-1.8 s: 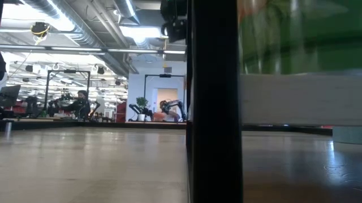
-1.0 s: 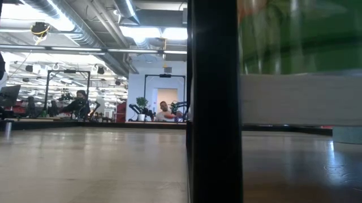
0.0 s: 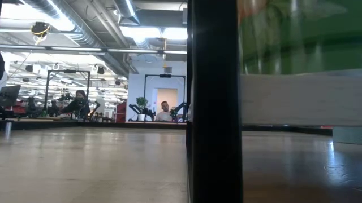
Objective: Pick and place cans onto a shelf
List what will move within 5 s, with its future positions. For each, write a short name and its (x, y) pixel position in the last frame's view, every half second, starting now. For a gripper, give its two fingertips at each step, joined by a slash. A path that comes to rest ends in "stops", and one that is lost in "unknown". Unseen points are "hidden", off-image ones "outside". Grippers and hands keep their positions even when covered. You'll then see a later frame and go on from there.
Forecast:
robot's right gripper: outside outside outside outside outside outside outside (355, 74)/(360, 74) (342, 107)/(344, 107) (340, 121)/(341, 121) (359, 133)/(360, 132)

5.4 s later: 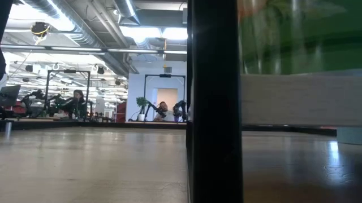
robot's right gripper: outside (347, 92)/(347, 92) outside outside outside outside outside outside outside outside outside

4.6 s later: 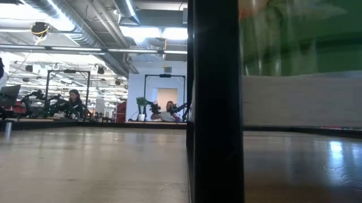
robot's left gripper: outside outside outside outside outside outside outside (77, 32)/(77, 32) (82, 42)/(82, 42) (85, 46)/(85, 46) (86, 47)/(86, 47)
robot's right gripper: outside outside outside outside outside outside outside outside (338, 19)/(338, 19) (344, 15)/(341, 17) (345, 15)/(340, 17)

